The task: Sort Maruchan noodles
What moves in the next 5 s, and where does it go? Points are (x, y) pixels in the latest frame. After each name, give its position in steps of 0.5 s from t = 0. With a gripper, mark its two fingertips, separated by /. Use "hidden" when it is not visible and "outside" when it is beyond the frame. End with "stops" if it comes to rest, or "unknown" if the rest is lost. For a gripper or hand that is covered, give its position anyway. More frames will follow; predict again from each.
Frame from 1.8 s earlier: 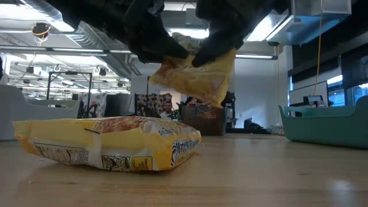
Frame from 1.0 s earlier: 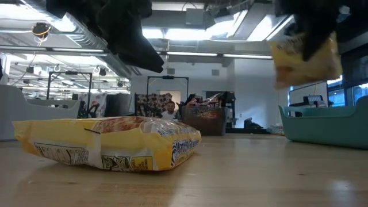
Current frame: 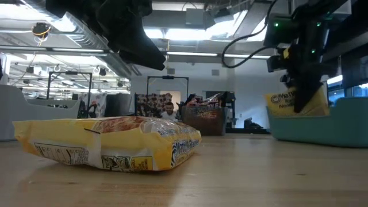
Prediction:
yellow Maruchan ramen packet: (298, 110) (302, 112) (294, 113) (291, 115) (296, 117) stops
yellow Maruchan ramen packet: (108, 144) (108, 144) (108, 144) (108, 144) (108, 144) (108, 144) (108, 144) (108, 144) (118, 141) (134, 136) (146, 132)
teal plastic basket: (323, 123) (322, 122) (318, 122) (315, 122) stops
robot's left gripper: (164, 67)/(164, 61) (164, 67)/(164, 61) (164, 67)/(165, 61) (164, 66)/(165, 60) (165, 66)/(165, 59) (167, 63)/(167, 56) (164, 59)/(161, 48) (132, 79)/(120, 63) (94, 140)/(73, 132) (119, 134)/(118, 136) (117, 107)/(114, 101)
robot's right gripper: (295, 112)/(292, 111) (306, 115)/(308, 114) (294, 109)/(293, 109) (290, 117)/(289, 114) (290, 116)/(288, 109) (286, 109)/(284, 103) (270, 86)/(268, 87) (223, 60)/(215, 70) (202, 112)/(198, 115) (222, 124)/(215, 127) (197, 96)/(196, 100)

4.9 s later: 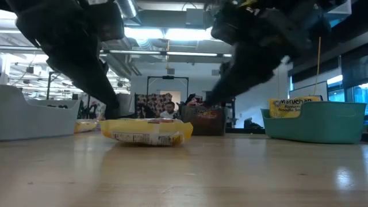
yellow Maruchan ramen packet: (147, 132) (143, 132) (141, 133) (147, 133) (150, 133) (146, 133) (146, 133) (145, 133) (142, 133) (136, 132) (140, 129)
robot's left gripper: (118, 105)/(115, 100) (126, 120)/(122, 116) (110, 131)/(106, 131) (124, 86)/(126, 79) (128, 123)/(129, 123) (126, 76)/(126, 68) (133, 107)/(133, 109) (132, 114)/(130, 115) (122, 122)/(118, 125) (124, 121)/(121, 124) (127, 107)/(122, 109)
robot's right gripper: (208, 104)/(205, 107) (171, 102)/(177, 105) (181, 124)/(181, 123) (181, 93)/(183, 94) (180, 122)/(180, 122) (174, 85)/(177, 88) (180, 100)/(184, 108) (176, 98)/(185, 121) (161, 115)/(175, 141) (132, 116)/(148, 146) (135, 126)/(142, 138)

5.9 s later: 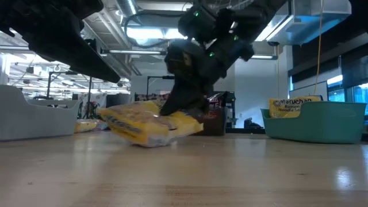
yellow Maruchan ramen packet: (149, 124) (199, 97) (241, 85) (271, 96) (302, 107) (302, 110) (301, 112) (300, 115) stops
robot's left gripper: (119, 79)/(111, 72) (120, 78)/(112, 70) (120, 77)/(113, 69) (123, 76)/(117, 68) (124, 76)/(118, 68) (124, 76)/(117, 68) (124, 76)/(117, 68) (136, 62)/(132, 53) (149, 48)/(146, 39) (125, 53)/(122, 44) (127, 53)/(126, 44)
robot's right gripper: (161, 116)/(161, 116) (198, 93)/(198, 93) (262, 60)/(262, 60) (296, 65)/(295, 65) (300, 96)/(299, 96) (295, 105)/(293, 103) (300, 102)/(291, 94) (260, 71)/(261, 69) (225, 71)/(225, 71) (277, 89)/(277, 89) (300, 108)/(300, 108)

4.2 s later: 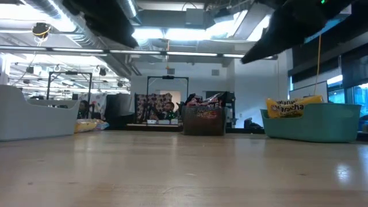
yellow Maruchan ramen packet: hidden hidden hidden hidden hidden hidden hidden hidden (32, 98) (57, 105) (82, 113)
blue less-sodium ramen packet: hidden hidden hidden hidden hidden hidden hidden hidden (26, 132) (32, 132) (38, 132)
robot's left gripper: (136, 45)/(134, 35) (126, 53)/(124, 44) (128, 53)/(126, 44) (128, 52)/(127, 44) (150, 52)/(147, 46) outside outside outside outside (33, 54)/(8, 36) outside
robot's right gripper: (241, 62)/(241, 63) (291, 102)/(290, 102) (300, 104)/(300, 104) (297, 107)/(297, 107) (256, 78)/(256, 78) (226, 70)/(226, 70) (225, 84)/(225, 84) (223, 81)/(223, 81) stops

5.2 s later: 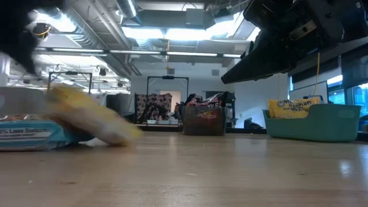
yellow Maruchan ramen packet: (92, 116) (153, 133) (152, 135) (151, 135) (150, 135) (150, 135) (153, 135) (162, 135) (168, 135) stops
robot's left gripper: (43, 85)/(38, 82) (103, 74)/(105, 70) (130, 120)/(133, 124) (128, 121)/(132, 126) (137, 107)/(145, 110) (122, 115)/(128, 117) (129, 119)/(136, 124) (142, 101)/(147, 104) (143, 110)/(148, 116) (145, 128)/(148, 139) (145, 127)/(147, 139)
robot's right gripper: (223, 81)/(223, 81) (223, 79)/(223, 79) (195, 91)/(195, 91) (186, 125)/(186, 125) (193, 110)/(193, 110) (178, 121)/(178, 121) (196, 134)/(196, 134) (197, 85)/(197, 85) (182, 87)/(185, 87) (172, 110)/(177, 114) (169, 117)/(174, 131)

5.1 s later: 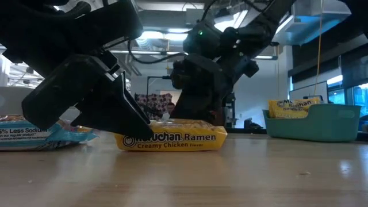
yellow Maruchan ramen packet: (170, 135) (167, 135) (167, 134) (170, 120) (170, 119) (198, 107) (251, 76) (299, 69) (300, 85) (300, 101) (301, 110)
robot's left gripper: (145, 127)/(147, 139) (145, 127)/(147, 139) (150, 121)/(151, 136) (154, 107)/(156, 122) (153, 104)/(155, 119) (154, 89)/(155, 103) (152, 88)/(153, 102) (158, 89)/(160, 103) (161, 98)/(163, 112) stops
robot's right gripper: (168, 125)/(174, 138) (176, 116)/(178, 140) (173, 106)/(175, 134) (163, 92)/(166, 121) (165, 110)/(168, 122) (191, 106)/(192, 114) (244, 69)/(242, 74) (300, 64)/(297, 66) (299, 77)/(296, 77) (302, 103)/(300, 103) (295, 113)/(292, 112)

